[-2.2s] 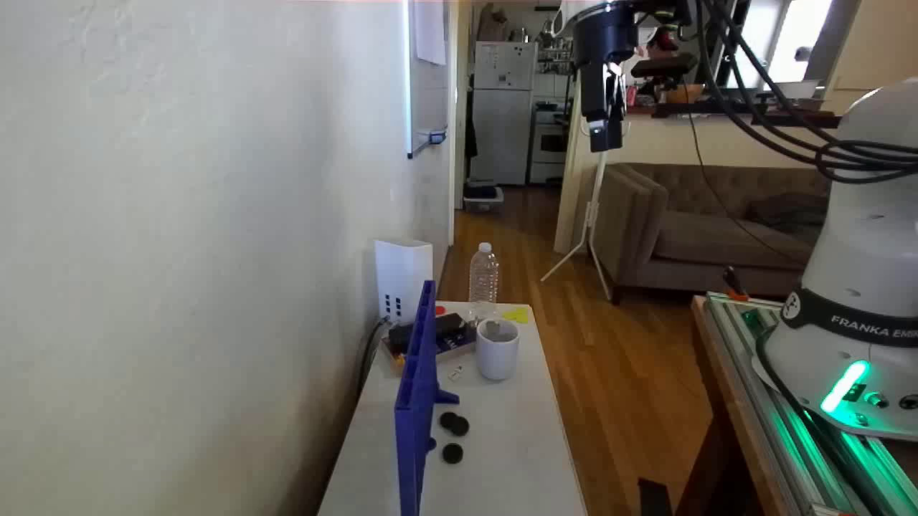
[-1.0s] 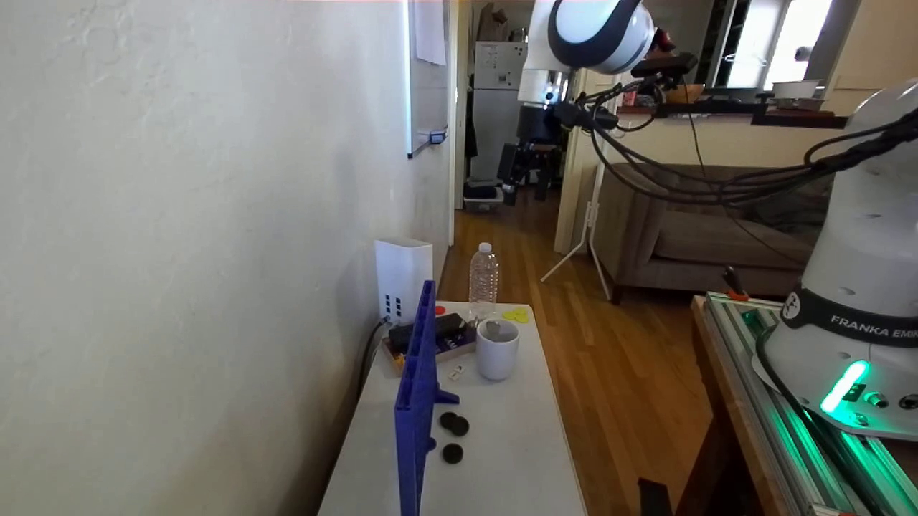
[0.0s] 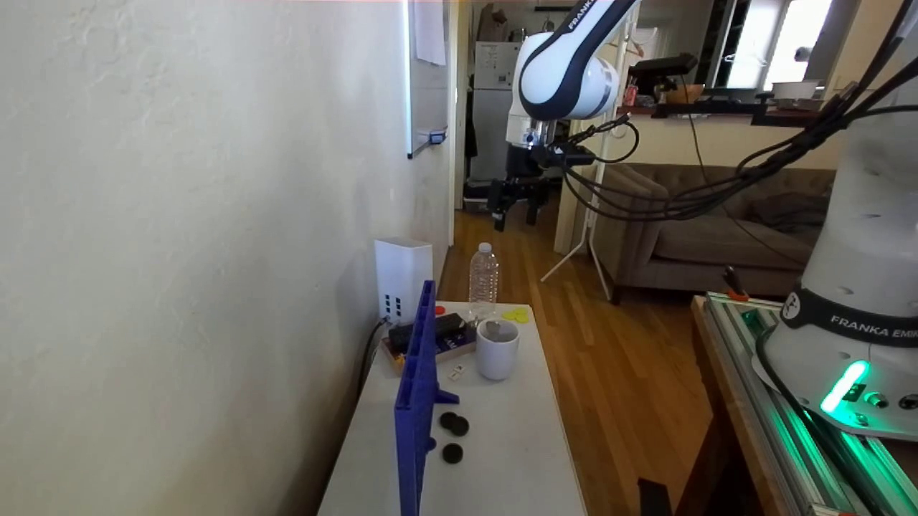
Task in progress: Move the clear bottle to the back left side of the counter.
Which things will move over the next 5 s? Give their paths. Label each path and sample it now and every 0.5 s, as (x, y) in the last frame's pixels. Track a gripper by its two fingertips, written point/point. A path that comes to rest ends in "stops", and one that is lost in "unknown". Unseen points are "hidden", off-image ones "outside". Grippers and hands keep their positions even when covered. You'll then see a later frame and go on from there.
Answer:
clear plastic bottle: (483, 282) (483, 282) (483, 282) (483, 282) (484, 282) (485, 271) (485, 238) (461, 210) (443, 210) (433, 218) (397, 231)
gripper: (529, 224)/(500, 230) (523, 225)/(493, 229) (515, 234)/(484, 237) (505, 240)/(476, 244) (496, 247)/(478, 249) (496, 244)/(486, 246) (495, 199)/(485, 200) (476, 163)/(466, 162) (454, 162)/(445, 162) (453, 171)/(444, 171) (408, 177)/(400, 177)

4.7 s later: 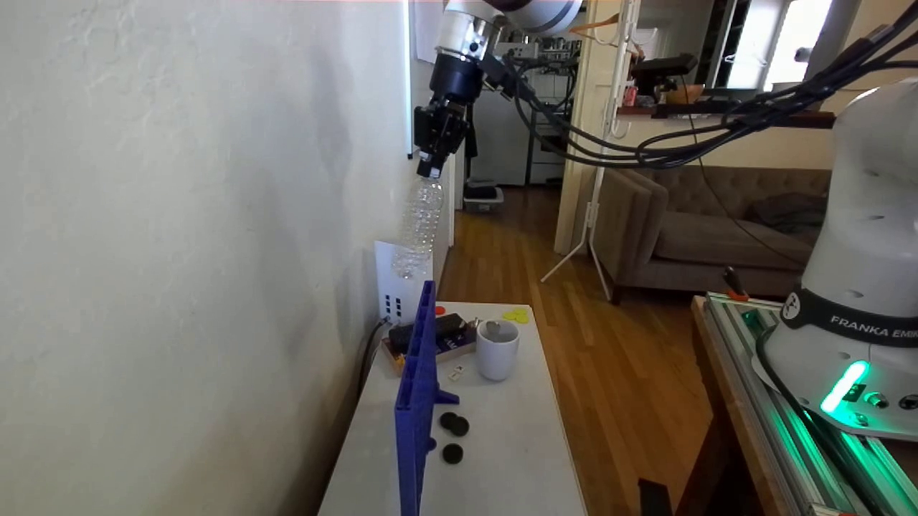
clear plastic bottle: (419, 225) (383, 241) (372, 279) (369, 313) (372, 323) (377, 334) (379, 352) (369, 366) (370, 391) (370, 401) (371, 409)
gripper: (434, 175)/(425, 175) (396, 183)/(388, 184) (384, 217)/(378, 219) (374, 254)/(367, 258) (377, 262)/(370, 267) (381, 273)/(374, 279) (380, 289)/(373, 297) (371, 302)/(363, 311) (370, 329)/(362, 340) (373, 343)/(366, 355) (374, 352)/(367, 364)

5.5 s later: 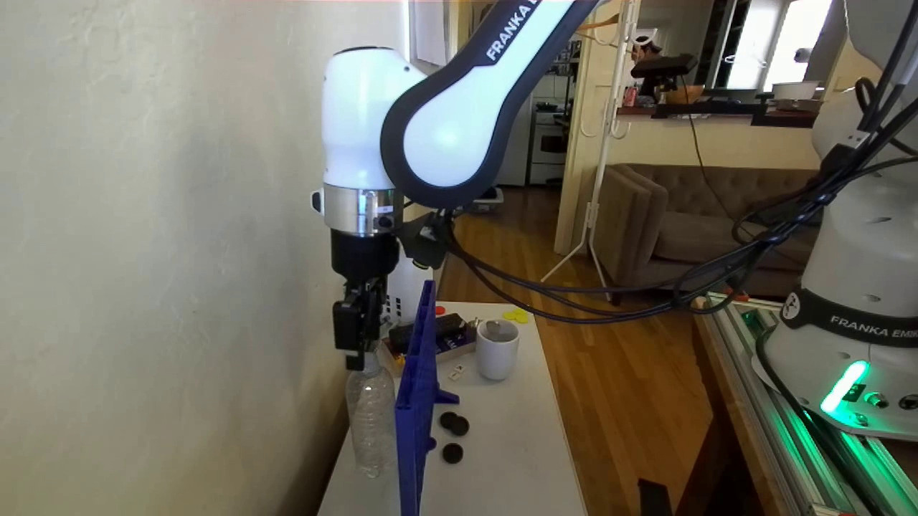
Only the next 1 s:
gripper: (371, 338)/(357, 366) (370, 275)/(350, 303) (433, 174)/(428, 179)

